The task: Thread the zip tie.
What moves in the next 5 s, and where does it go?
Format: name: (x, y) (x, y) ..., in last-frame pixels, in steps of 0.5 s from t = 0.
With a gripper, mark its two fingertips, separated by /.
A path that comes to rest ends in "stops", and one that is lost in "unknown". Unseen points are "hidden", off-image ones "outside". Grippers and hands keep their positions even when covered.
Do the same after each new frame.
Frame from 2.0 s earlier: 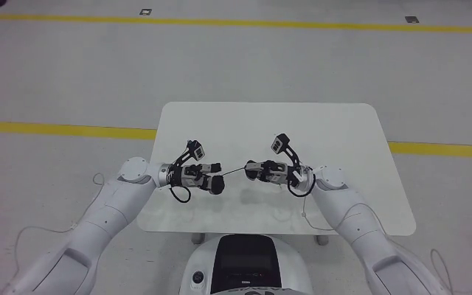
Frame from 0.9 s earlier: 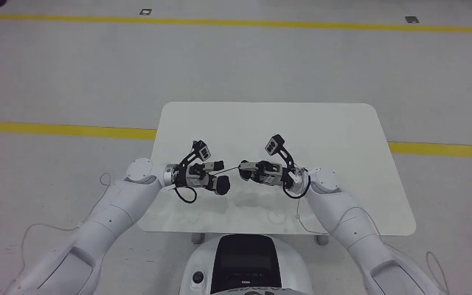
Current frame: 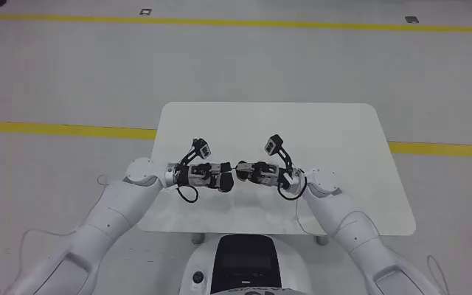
black zip tie: (223, 173) (221, 175) (220, 176) (219, 176) (218, 177) (218, 178) (216, 175) (212, 162) stops
robot's left gripper: (232, 183)/(227, 165) (233, 177)/(232, 172) (232, 175)/(232, 172) (232, 175)/(232, 174) (232, 174)/(232, 174) (229, 175)/(229, 174) (230, 178)/(230, 177) (223, 157)/(222, 156) stops
robot's right gripper: (235, 167)/(235, 167) (234, 171)/(234, 171) (233, 173)/(233, 174) (233, 175)/(233, 175) (233, 176)/(233, 176) (243, 163)/(237, 180) (248, 160)/(239, 181) stops

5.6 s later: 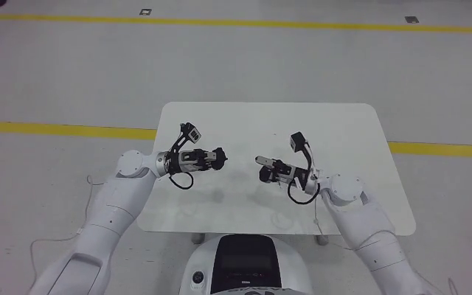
robot's right gripper: (257, 158)/(261, 172) (255, 161)/(266, 173) (254, 164)/(279, 169) (253, 171)/(285, 171) (253, 174)/(289, 168) (253, 177)/(289, 170) (251, 178)/(286, 168) (258, 173)/(280, 167) (267, 168)/(280, 165) (264, 173)/(277, 170) (261, 178)/(275, 173)

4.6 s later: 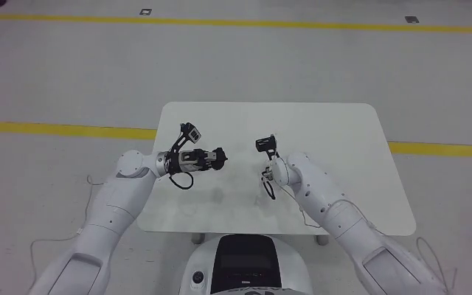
robot's right gripper: (263, 174)/(277, 171) (262, 175)/(276, 172) (264, 173)/(275, 170) (267, 172)/(275, 170) (272, 170)/(272, 170) (266, 171)/(280, 167) (273, 170)/(274, 170) (273, 169)/(273, 169) (272, 169)/(273, 169) (270, 165)/(270, 165) (270, 165)/(271, 165)

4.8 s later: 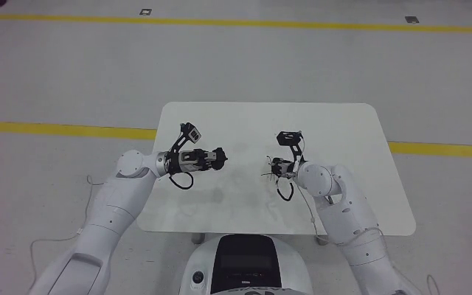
black zip tie with bent end: (271, 168) (264, 165) (251, 166) (250, 163) (253, 153) (254, 145) (249, 146) (246, 146) (244, 145) (241, 146) (239, 147)
robot's right gripper: (270, 165)/(271, 165) (264, 159)/(265, 159) (250, 163)/(250, 163) (249, 160)/(249, 160) (253, 146)/(253, 146) (254, 141)/(254, 141) (249, 143)/(249, 143) (249, 140)/(249, 140) (245, 140)/(246, 140) (241, 142)/(242, 142) (240, 143)/(240, 143)

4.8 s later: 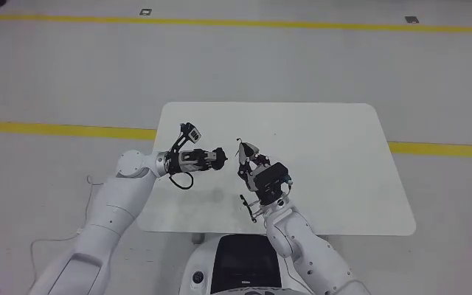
black zip tie with bent end: (240, 147) (239, 148) (231, 152) stops
robot's right gripper: (240, 143)/(240, 143) (241, 143)/(241, 143) (232, 148)/(233, 148) stops

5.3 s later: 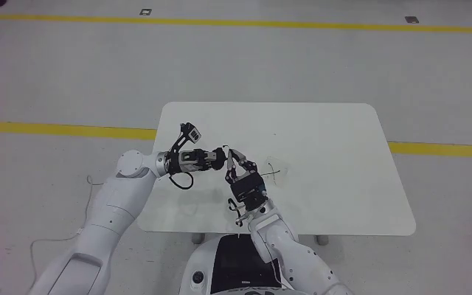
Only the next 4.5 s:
black zip tie: (213, 160) (213, 160) (213, 160) (213, 160) (213, 160) (212, 158) (207, 155) (205, 154) (210, 154) (215, 154)
black zip tie with bent end: (227, 153) (226, 154) (226, 154) (225, 155) (225, 156) (222, 154) (217, 148) (213, 144) (219, 143) (223, 143)
robot's left gripper: (225, 157)/(225, 156) (225, 157)/(225, 156) (225, 157)/(225, 156) (225, 157)/(225, 156) (225, 157)/(225, 156) (225, 157)/(225, 156) (212, 143)/(212, 143) (214, 148)/(213, 148) (221, 147)/(221, 147) (225, 147)/(225, 147)
robot's right gripper: (229, 149)/(229, 148) (228, 150)/(228, 150) (226, 150)/(227, 150) (227, 151)/(228, 151) (218, 158)/(241, 146) (209, 170)/(255, 145) (218, 166)/(265, 141) (221, 166)/(264, 138) (224, 163)/(267, 135) (224, 162)/(267, 134)

